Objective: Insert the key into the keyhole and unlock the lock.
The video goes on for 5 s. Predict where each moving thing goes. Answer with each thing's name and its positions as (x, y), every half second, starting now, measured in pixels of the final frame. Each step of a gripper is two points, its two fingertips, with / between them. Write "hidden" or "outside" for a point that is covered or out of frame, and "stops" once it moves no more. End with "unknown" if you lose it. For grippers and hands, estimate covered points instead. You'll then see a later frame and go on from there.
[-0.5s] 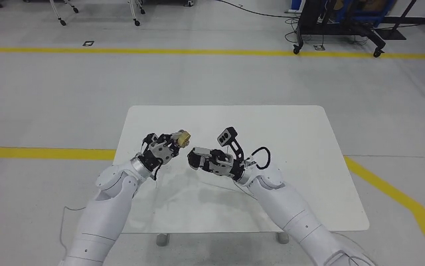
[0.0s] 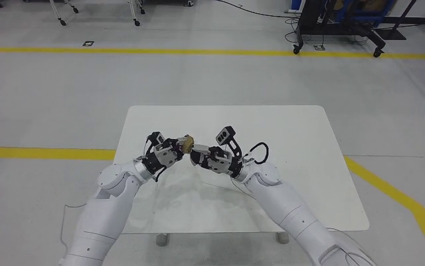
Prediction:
brass padlock: (186, 143) (186, 143) (186, 143) (187, 144) (189, 147) (191, 149) (192, 150) (193, 150) (193, 150) (192, 145) (189, 139)
small key: hidden hidden hidden hidden (191, 158) (195, 160) (197, 159) (198, 158) (199, 157) (200, 152) (201, 144)
robot's left gripper: (193, 137)/(193, 137) (191, 136)/(191, 136) (192, 136)/(192, 136) (193, 138)/(193, 138) (195, 142)/(195, 141) (195, 143)/(195, 142) (196, 143)/(196, 143) (196, 143)/(196, 143) (196, 144)/(196, 143) (196, 139)/(196, 138) (187, 127)/(187, 127)
robot's right gripper: (194, 144)/(188, 152) (193, 144)/(191, 147) (195, 146)/(188, 156) (191, 150)/(188, 155) (192, 155)/(190, 160) (195, 160)/(192, 167) (195, 158)/(194, 161) (198, 155)/(196, 160) (197, 156)/(197, 157) (199, 150)/(199, 150) (204, 141)/(203, 141)

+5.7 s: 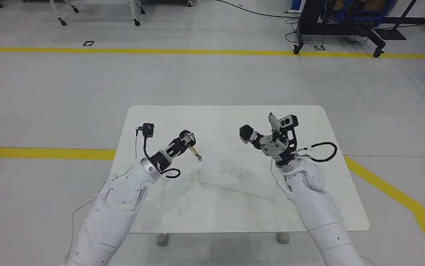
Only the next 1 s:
brass padlock: (192, 149) (222, 170) (226, 163)
small key: (199, 158) (229, 174) (233, 170)
robot's left gripper: (194, 133)/(194, 133) (224, 161)/(224, 161) (212, 131)/(230, 128)
robot's right gripper: (273, 114)/(240, 130) (288, 112)/(249, 128) (288, 112)/(249, 128)

